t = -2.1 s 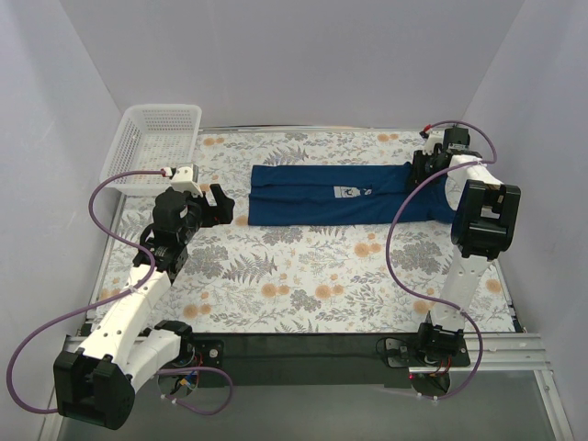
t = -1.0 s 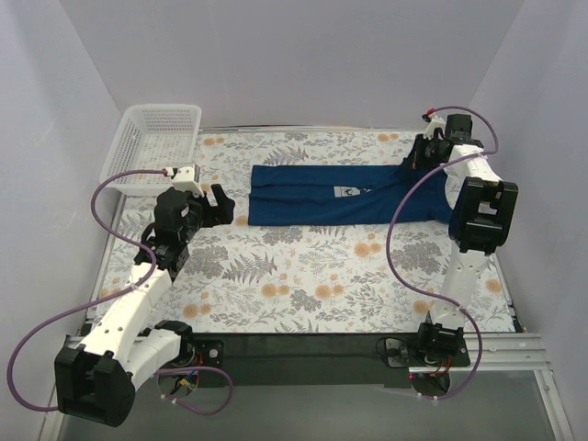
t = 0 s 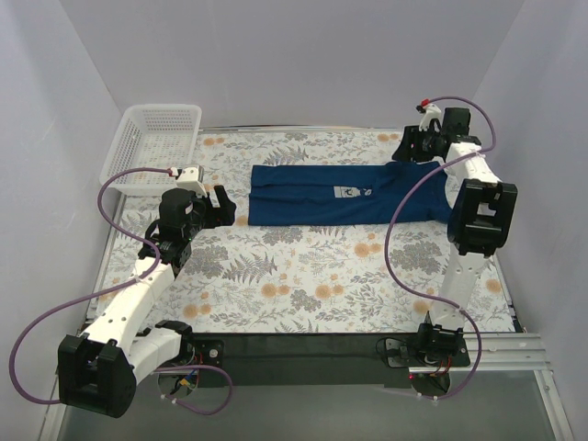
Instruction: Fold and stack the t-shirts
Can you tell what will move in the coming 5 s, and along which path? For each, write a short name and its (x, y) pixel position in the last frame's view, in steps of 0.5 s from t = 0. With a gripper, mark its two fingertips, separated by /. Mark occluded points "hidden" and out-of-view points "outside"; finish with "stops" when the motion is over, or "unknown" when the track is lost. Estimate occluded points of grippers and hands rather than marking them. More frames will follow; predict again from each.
robot's left gripper: (207, 206)/(234, 204) (208, 206)/(235, 204) (208, 206)/(235, 204) (209, 207)/(236, 206) (216, 211)/(242, 210) (236, 231)/(254, 223) (240, 227)/(257, 219) (247, 219)/(258, 214) (255, 220)/(257, 219) stops
robot's right gripper: (392, 157)/(404, 156) (387, 173)/(391, 173) (377, 164)/(387, 163) (373, 171)/(381, 171) (373, 173)/(389, 170) (440, 200)/(456, 198) (443, 204)/(455, 204) (441, 204)/(450, 204) (440, 205)/(448, 205) (439, 208)/(449, 208) (444, 211)/(445, 211)

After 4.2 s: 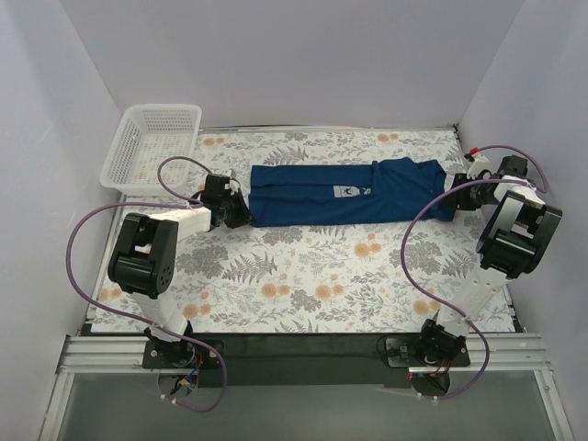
dark blue t-shirt: (352, 194) (353, 196) (353, 198) (354, 201) (354, 205) (354, 209) (354, 209) (352, 210) (342, 214) (332, 218) (323, 224)
robot's left gripper: (254, 221)/(257, 220) (254, 221)/(257, 220) (249, 217)/(252, 216) (245, 229)/(248, 228) (245, 232)/(247, 231) (237, 239)/(248, 234) (234, 204)/(252, 198) (248, 182)/(264, 179) (255, 182)/(258, 181) (236, 199)/(239, 198) (214, 228)/(217, 226)
robot's right gripper: (440, 205)/(447, 206) (440, 210)/(448, 210) (452, 207)/(454, 207) (457, 219)/(459, 219) (456, 231)/(457, 231) (456, 239)/(464, 238) (460, 223)/(472, 219) (426, 205)/(436, 201) (423, 207)/(434, 203) (424, 212)/(434, 209) (420, 212)/(432, 210)

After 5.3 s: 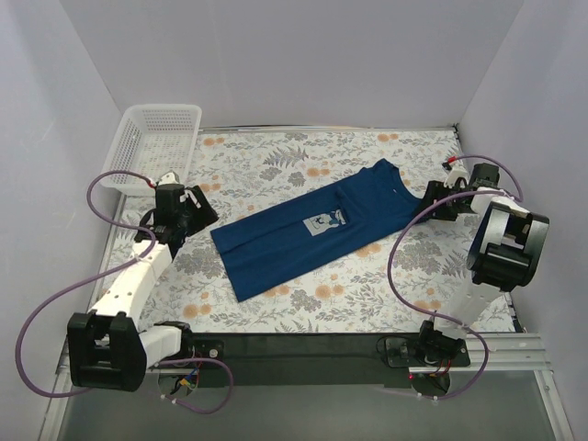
dark blue t-shirt: (317, 230) (317, 230) (317, 230) (326, 226) (351, 216) (359, 211) (359, 211) (359, 211) (343, 223) (326, 236) (313, 245)
robot's left gripper: (194, 225)/(215, 213) (192, 223)/(214, 214) (192, 228)/(215, 219) (192, 227)/(214, 218) (202, 227)/(223, 220) (251, 215)/(269, 212) (282, 219)/(297, 219) (303, 226)/(305, 226) (268, 254)/(271, 254) (253, 240)/(274, 236) (294, 199)/(308, 198)
robot's right gripper: (413, 214)/(426, 215) (415, 212)/(428, 216) (418, 210)/(433, 215) (424, 213)/(426, 213) (447, 163)/(451, 163) (438, 168)/(455, 166) (411, 206)/(426, 202) (408, 218)/(423, 213) (410, 217)/(425, 212) (393, 225)/(405, 223) (392, 215)/(404, 214)

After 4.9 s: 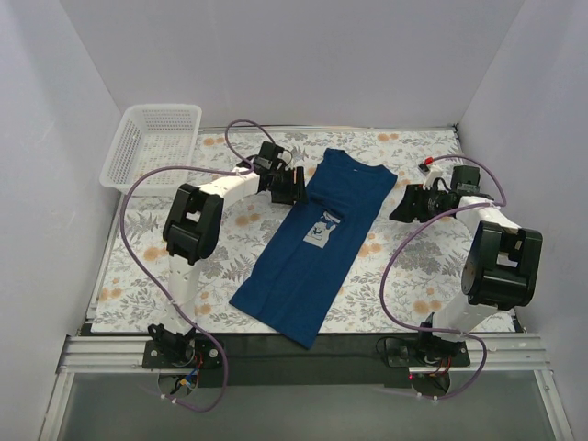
dark blue t-shirt: (313, 245) (313, 245) (312, 245) (288, 231) (279, 228) (279, 228) (282, 225) (285, 222) stops
robot's left gripper: (293, 203)/(308, 202) (298, 197)/(307, 197) (300, 198)/(303, 198) (258, 191)/(260, 190) (243, 193)/(259, 185) (215, 198)/(237, 193) (213, 218)/(235, 212) (215, 222)/(237, 216) (227, 246)/(244, 236) (226, 272)/(245, 259) (240, 286)/(261, 277)
robot's right gripper: (391, 216)/(403, 215) (394, 214)/(406, 213) (397, 213)/(409, 213) (397, 213)/(409, 213) (364, 196)/(375, 195) (322, 176)/(333, 178) (319, 172)/(322, 173) (329, 162)/(332, 164) (351, 187)/(362, 182) (332, 290)/(322, 260) (321, 313)/(309, 284)

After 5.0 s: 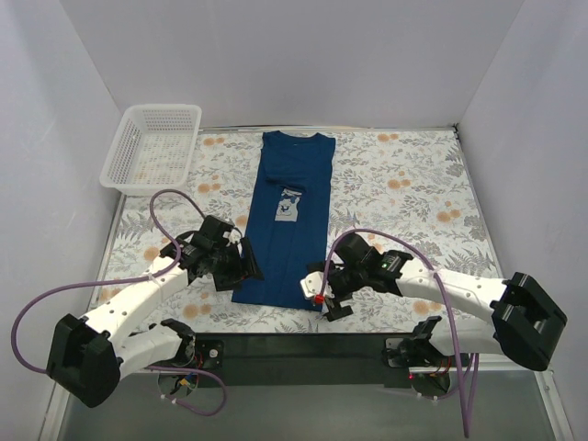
dark blue t-shirt: (286, 220) (287, 220) (288, 220) (291, 222) (300, 228) (300, 228) (300, 228) (300, 227) (300, 217) (300, 207) (300, 201)
robot's left gripper: (241, 286)/(262, 277) (228, 292)/(248, 279) (233, 298)/(242, 292) (249, 302)/(252, 299) (271, 314)/(276, 311) (264, 320)/(277, 311) (272, 317)/(275, 316) (275, 312)/(278, 310) (277, 283)/(280, 281) (271, 250)/(274, 248) (264, 227)/(267, 225)
robot's right gripper: (322, 313)/(310, 283) (321, 314)/(312, 290) (317, 316)/(310, 302) (324, 305)/(323, 303) (351, 305)/(349, 301) (351, 312)/(345, 302) (349, 312)/(345, 305) (348, 308)/(347, 306) (345, 279)/(344, 277) (340, 244)/(340, 242) (331, 216)/(331, 214)

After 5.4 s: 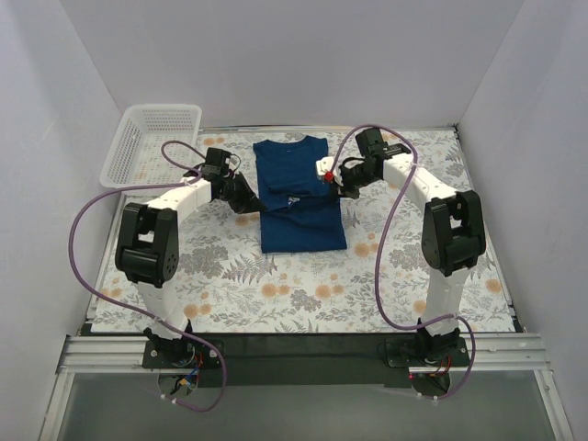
robot's left gripper: (264, 210)/(267, 208) (264, 201)/(266, 198) (265, 201)/(267, 199) (266, 195)/(268, 193) (265, 193)/(267, 190) (265, 190)/(267, 188) (259, 192)/(269, 180) (247, 194)/(261, 182) (256, 230)/(271, 223) stops
robot's right gripper: (328, 199)/(328, 197) (328, 191)/(328, 190) (327, 188)/(327, 187) (328, 188)/(328, 186) (327, 182)/(327, 181) (326, 178)/(326, 177) (325, 177)/(328, 166) (330, 191)/(335, 181) (339, 228)/(347, 223) (338, 230)/(346, 227) (338, 232)/(345, 230)

